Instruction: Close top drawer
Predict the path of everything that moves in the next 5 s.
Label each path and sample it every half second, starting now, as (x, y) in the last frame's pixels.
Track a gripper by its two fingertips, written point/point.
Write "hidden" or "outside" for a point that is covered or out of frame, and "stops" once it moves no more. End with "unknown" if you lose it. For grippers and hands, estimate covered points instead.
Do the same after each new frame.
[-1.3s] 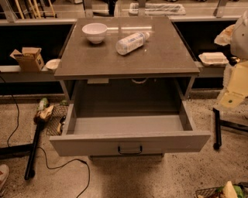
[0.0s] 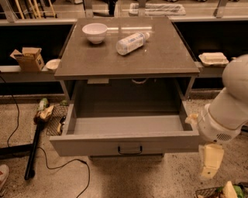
grey drawer with black handle: (129, 118) (129, 118) (129, 118) (129, 118) (129, 118) (129, 115) (129, 114) (129, 114) (128, 108) (128, 100) (127, 94)
white robot gripper with yellowish fingers: (186, 120)/(205, 178) (183, 130)/(200, 182) (180, 139)/(196, 186) (177, 150)/(189, 184) (176, 154)/(181, 165) (175, 149)/(179, 155) (175, 147)/(179, 153) (175, 144)/(180, 157) (173, 129)/(181, 160) (169, 116)/(178, 153) (164, 111)/(168, 132)

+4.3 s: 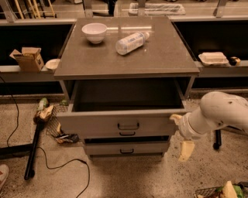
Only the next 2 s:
grey drawer with black handle: (128, 102) (127, 96) (127, 90) (127, 89) (127, 87)
white robot gripper with yellowish fingers: (170, 117)/(182, 160) (166, 113)/(172, 139) (161, 108)/(162, 118) (167, 103)/(168, 118) (177, 94)/(181, 130)

